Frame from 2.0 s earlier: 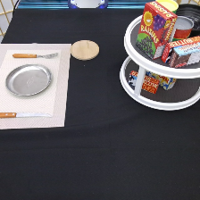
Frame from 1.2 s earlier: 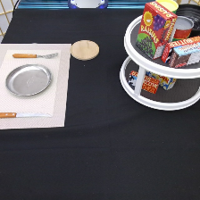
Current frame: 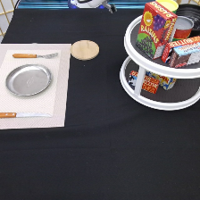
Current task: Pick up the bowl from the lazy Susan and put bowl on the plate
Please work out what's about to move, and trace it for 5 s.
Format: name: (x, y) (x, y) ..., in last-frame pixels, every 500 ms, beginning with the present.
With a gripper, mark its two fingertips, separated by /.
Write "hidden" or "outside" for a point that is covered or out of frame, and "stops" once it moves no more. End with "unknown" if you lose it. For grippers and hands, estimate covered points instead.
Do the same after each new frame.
black bowl: (191, 19) (191, 19) (191, 19) (191, 19) (189, 19) (182, 17) (178, 17) (175, 17) stops
gripper: (115, 10)/outside (118, 23)/(140, 7) (115, 36)/(136, 22) (115, 39)/(135, 27) (116, 41)/(136, 30) (116, 48)/(137, 38) (117, 52)/(138, 42) (112, 37)/(135, 25) (115, 28)/(137, 16) (119, 31)/(140, 20) (117, 36)/(137, 26)

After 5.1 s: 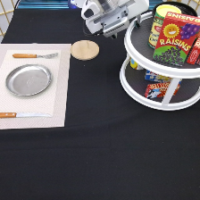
black bowl: (175, 17) (169, 17) (164, 18) (157, 20) (155, 22) (154, 23) stops
gripper: (116, 37)/(137, 27) (117, 40)/(137, 30) (118, 47)/(139, 38) (120, 56)/(143, 46) (122, 59)/(145, 49) (126, 67)/(149, 56) (127, 64)/(151, 51) (118, 43)/(143, 27) (112, 31)/(136, 16) (111, 27)/(134, 13) (119, 26)/(143, 14)

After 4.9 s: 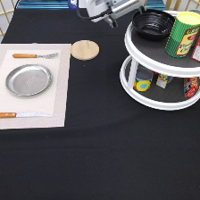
black bowl: (153, 25) (153, 25) (153, 25) (152, 24) (151, 12) (137, 7) (114, 17) (94, 30) (76, 45) (61, 60) (43, 65)
gripper: (117, 26)/(141, 13) (122, 27)/(146, 19) (124, 26)/(140, 22) (132, 24)/(133, 24) (131, 12)/(133, 12) outside (93, 12)/(94, 12) (74, 25)/(75, 24) (60, 38)/(61, 38) (53, 49)/(54, 49) (43, 53)/(43, 54)

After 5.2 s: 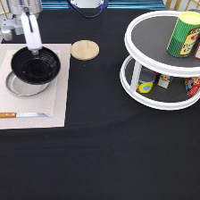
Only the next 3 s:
black bowl: (36, 65) (19, 63) (20, 65) (21, 68) (25, 71) (28, 74) (28, 74)
gripper: (35, 52)/(36, 53) (21, 51)/(21, 51) (20, 45)/(20, 45) (23, 55)/(23, 56) (27, 58)/(27, 59) (29, 62)/(29, 62) (26, 58)/(26, 62)

